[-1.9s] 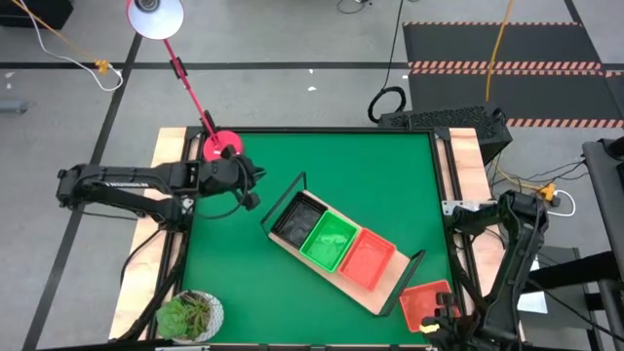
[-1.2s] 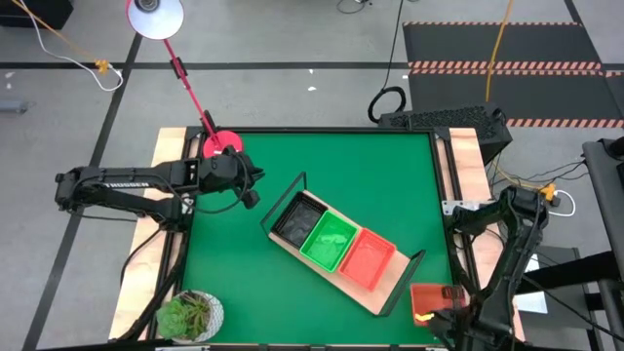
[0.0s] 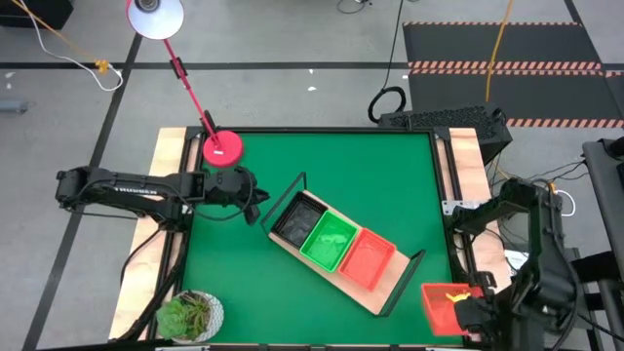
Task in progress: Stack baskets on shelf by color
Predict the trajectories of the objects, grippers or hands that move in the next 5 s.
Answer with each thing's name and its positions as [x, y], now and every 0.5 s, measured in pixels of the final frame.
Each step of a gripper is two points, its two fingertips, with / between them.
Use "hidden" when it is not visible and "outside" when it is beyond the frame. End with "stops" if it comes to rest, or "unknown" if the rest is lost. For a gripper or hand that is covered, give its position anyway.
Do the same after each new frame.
red plastic basket: [452, 308] [405, 273] [377, 250] [374, 249] [375, 254] [375, 258] [375, 258] stops
robot's left gripper: [269, 194]/[270, 197] [276, 203]/[277, 206] [280, 206]/[281, 209] stops
robot's right gripper: [476, 328]/[476, 327] [423, 291]/[422, 291] [397, 260]/[397, 260] [393, 254]/[393, 254] [393, 259]/[393, 259] [391, 264]/[386, 259] [392, 265]/[386, 259] [388, 266]/[386, 264] stops

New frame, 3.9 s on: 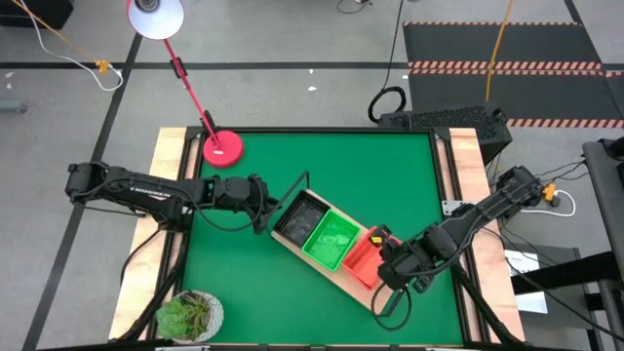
robot's left gripper: [282, 204]/[282, 207] [283, 204]/[283, 207] [283, 204]/[283, 207] [283, 204]/[283, 207] [284, 204]/[284, 207] [282, 198]/[282, 201] [287, 202]/[287, 205] [273, 188]/[273, 191] [263, 178]/[263, 182] [268, 178]/[268, 179] [268, 193]/[268, 194]
robot's right gripper: [387, 265]/[382, 259] [384, 266]/[383, 265] [385, 268]/[384, 267] [387, 269]/[381, 262] [381, 269]/[377, 261] [373, 268]/[371, 260] [371, 267]/[369, 260] [373, 255]/[373, 249] [372, 213]/[372, 213] [378, 194]/[378, 194] [380, 200]/[380, 200]

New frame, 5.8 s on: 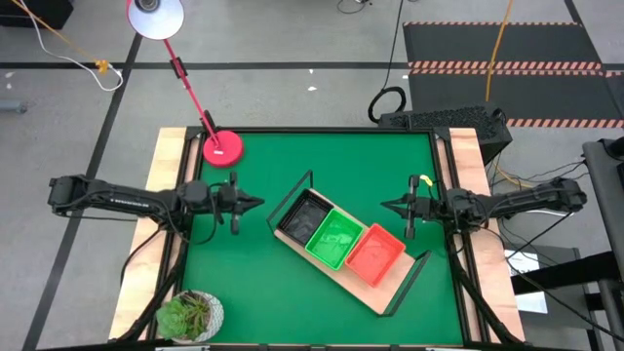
robot's left gripper: [264, 202]/[264, 202] [261, 207]/[261, 207] [257, 208]/[257, 208] [253, 210]/[253, 210] [247, 213]/[247, 213] [243, 206]/[243, 206] stops
robot's right gripper: [382, 204]/[382, 204] [385, 199]/[385, 199] [393, 198]/[393, 198] [391, 211]/[391, 211] stops

